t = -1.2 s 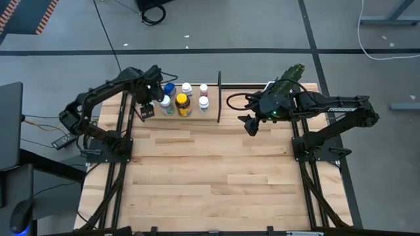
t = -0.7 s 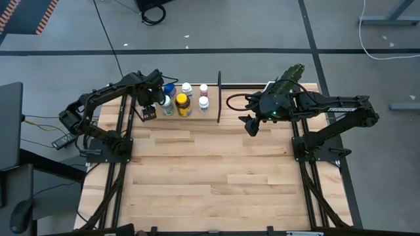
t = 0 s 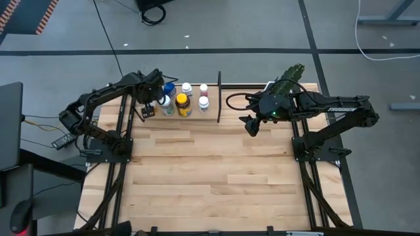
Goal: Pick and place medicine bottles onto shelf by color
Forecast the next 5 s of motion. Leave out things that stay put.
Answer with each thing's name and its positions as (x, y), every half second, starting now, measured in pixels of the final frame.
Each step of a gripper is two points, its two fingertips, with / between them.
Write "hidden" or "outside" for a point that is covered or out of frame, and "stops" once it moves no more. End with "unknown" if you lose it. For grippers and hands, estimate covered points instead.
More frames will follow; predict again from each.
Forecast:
robot's left gripper: (146, 97)/(149, 109) (144, 90)/(148, 102) (160, 84)/(170, 92) (179, 114)/(179, 115) (167, 123)/(167, 123) (162, 125)/(162, 125) (164, 131)/(164, 131) (165, 128)/(165, 128) (167, 130)/(167, 131) stops
robot's right gripper: (239, 118)/(246, 108) (239, 118)/(246, 108) (243, 116)/(250, 107) (256, 117)/(256, 116) (256, 124)/(256, 124) (261, 123)/(261, 123) (258, 125)/(258, 125) (258, 122)/(258, 122) (257, 131)/(257, 130) stops

